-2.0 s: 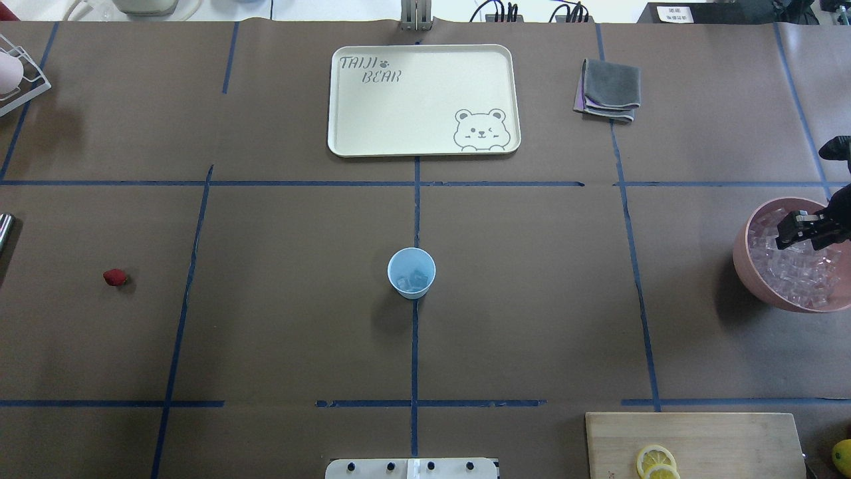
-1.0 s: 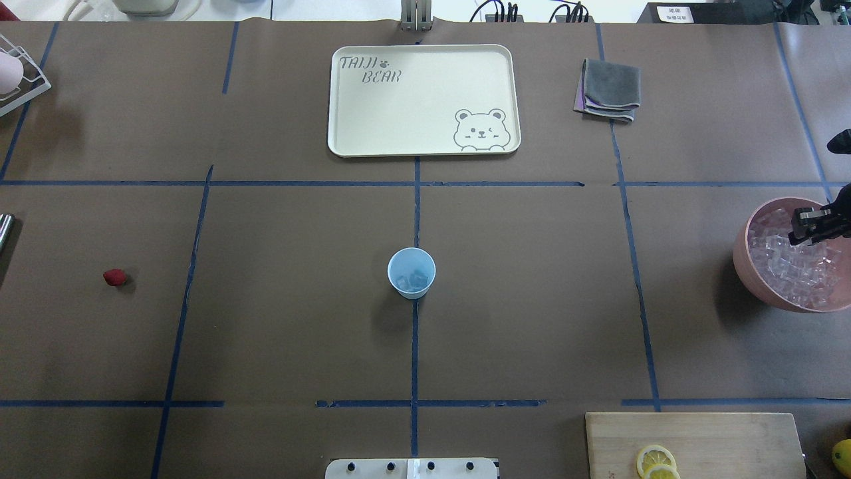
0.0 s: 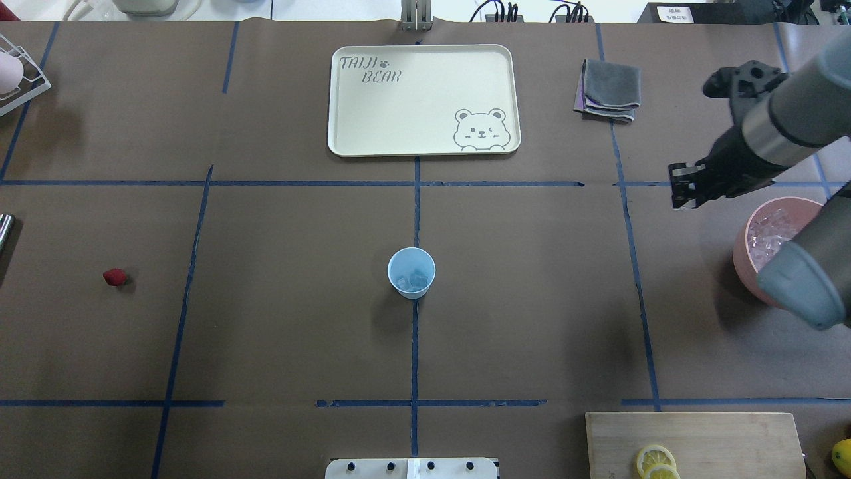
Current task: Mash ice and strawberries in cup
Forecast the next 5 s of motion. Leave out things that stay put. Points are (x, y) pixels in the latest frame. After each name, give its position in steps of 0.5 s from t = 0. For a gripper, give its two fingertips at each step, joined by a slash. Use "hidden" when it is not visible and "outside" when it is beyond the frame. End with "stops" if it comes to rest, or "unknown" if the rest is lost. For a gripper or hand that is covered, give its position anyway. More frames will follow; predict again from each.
clear ice cube: (687, 205) (601, 226) (515, 246) (429, 267) (415, 267) (413, 268) (411, 271) (412, 276) stops
robot's right gripper: (672, 206)/(686, 206) (534, 239)/(548, 239) (444, 261)/(458, 261) (416, 267)/(429, 267) (407, 264)/(420, 264) (404, 265)/(417, 265) (400, 266)/(418, 266) (387, 266)/(428, 265) (377, 260)/(434, 261) (410, 218)/(468, 221) (525, 162)/(584, 159)

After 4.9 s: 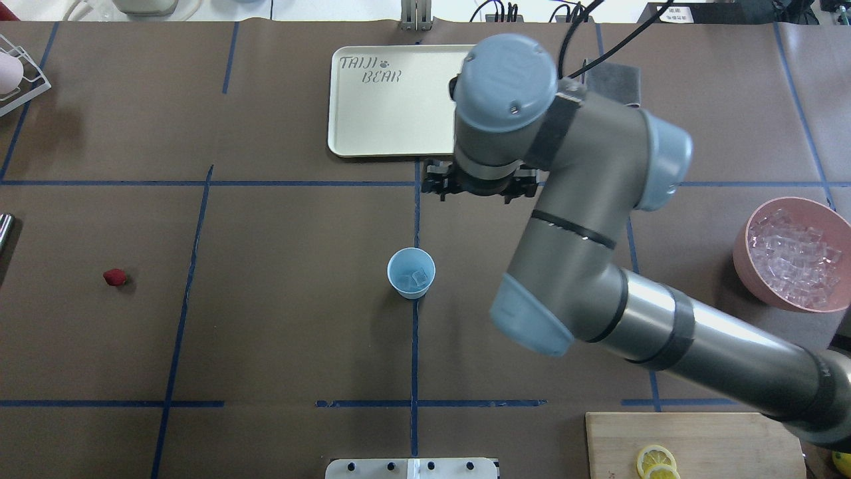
robot's left gripper: outside outside outside/(30, 225) (17, 242)/(74, 238) (58, 256)/(113, 253) (79, 265)/(130, 263) (90, 271)/(140, 269) (97, 272)/(141, 270) (99, 272)/(136, 271) (102, 272)/(132, 271) (105, 272)/(122, 272)
robot's right gripper: (498, 172)/(557, 171) (640, 142)/(699, 134) (749, 144)/(806, 133) (850, 141)/outside outside stops

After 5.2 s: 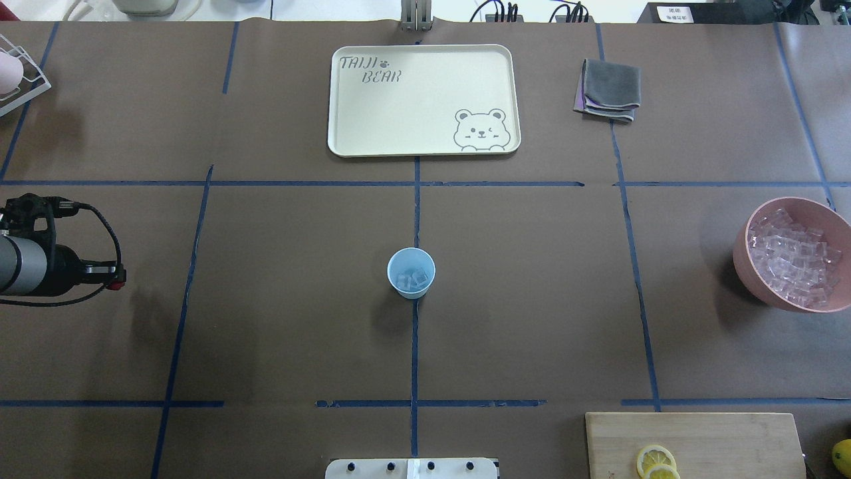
red strawberry: (114, 282) (186, 261) (286, 234) (386, 244) (408, 257) (412, 267) (412, 274) (408, 285) stops
robot's left gripper: (106, 274)/(122, 274) (141, 255)/(159, 254) (277, 230)/(296, 225) (376, 240)/(393, 235) (398, 254)/(415, 248) (401, 268)/(418, 263) (397, 269)/(417, 264) (379, 267)/(432, 253) (345, 246)/(400, 235) (247, 203)/(304, 200) (129, 176)/(185, 182)

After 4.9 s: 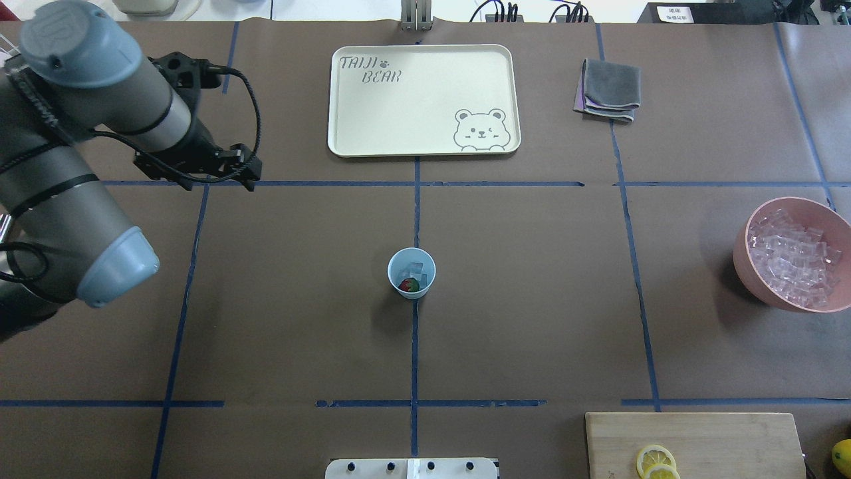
steel muddler with black tip: (1, 239) (1, 239) (1, 239) (1, 239) (1, 239) (1, 239) (1, 239) (1, 239) (1, 239) (2, 243) (19, 213)
robot's left gripper: (159, 179)/(215, 183) (7, 175)/(64, 185) outside/(0, 214) outside outside/(9, 231) outside/(14, 234) outside/(19, 240) outside/(17, 243) outside/(8, 244) outside/(12, 237) (23, 185)/(37, 187)

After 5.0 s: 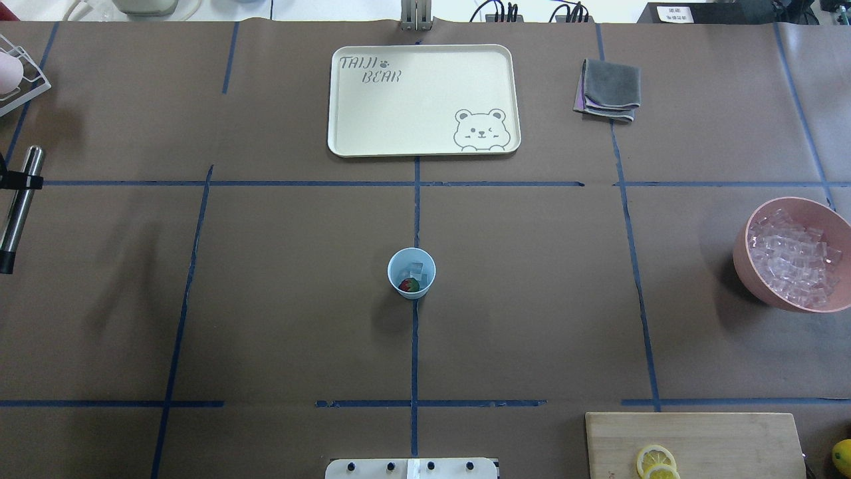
steel muddler with black tip: (20, 210) (23, 123) (106, 113) (200, 112) (289, 122) (342, 164) (368, 207) (391, 226) (404, 224) (404, 217) (400, 216)
robot's left gripper: (23, 180)/(37, 183) (22, 87)/(38, 91) (64, 39)/(83, 44) (174, 50)/(190, 56) (293, 91)/(307, 96) (326, 120)/(342, 127) (365, 189)/(382, 198) (380, 193)/(398, 202) (404, 188)/(422, 197) (396, 180)/(413, 189) (395, 189)/(411, 196)

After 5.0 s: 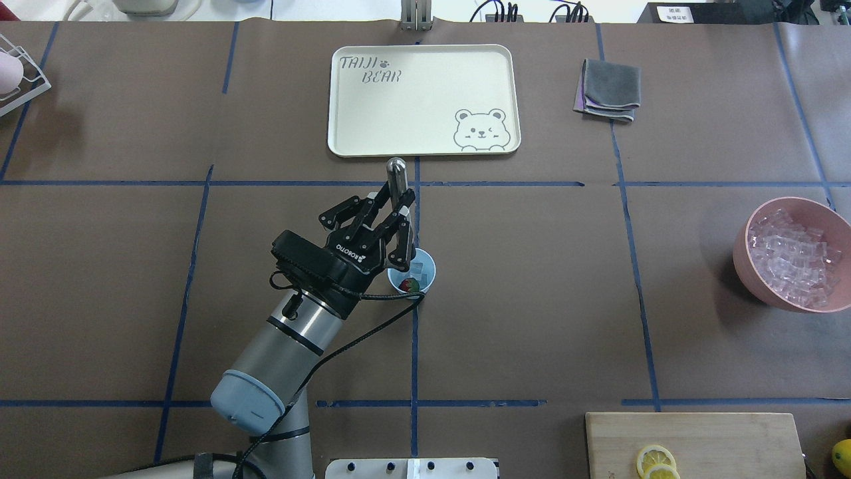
steel muddler with black tip: (400, 216) (404, 234) (404, 236) (402, 238) (400, 239) (397, 228) (387, 204) (378, 178) (301, 166) (201, 166) (114, 179)
robot's left gripper: (396, 190)/(411, 197) (399, 202)/(415, 210) (395, 205)/(411, 213) (396, 206)/(412, 213) (393, 207)/(409, 215) (393, 201)/(409, 208) (376, 173)/(394, 181) (353, 131)/(371, 138) (275, 117)/(288, 122) (190, 133)/(201, 136) (97, 137)/(109, 138)

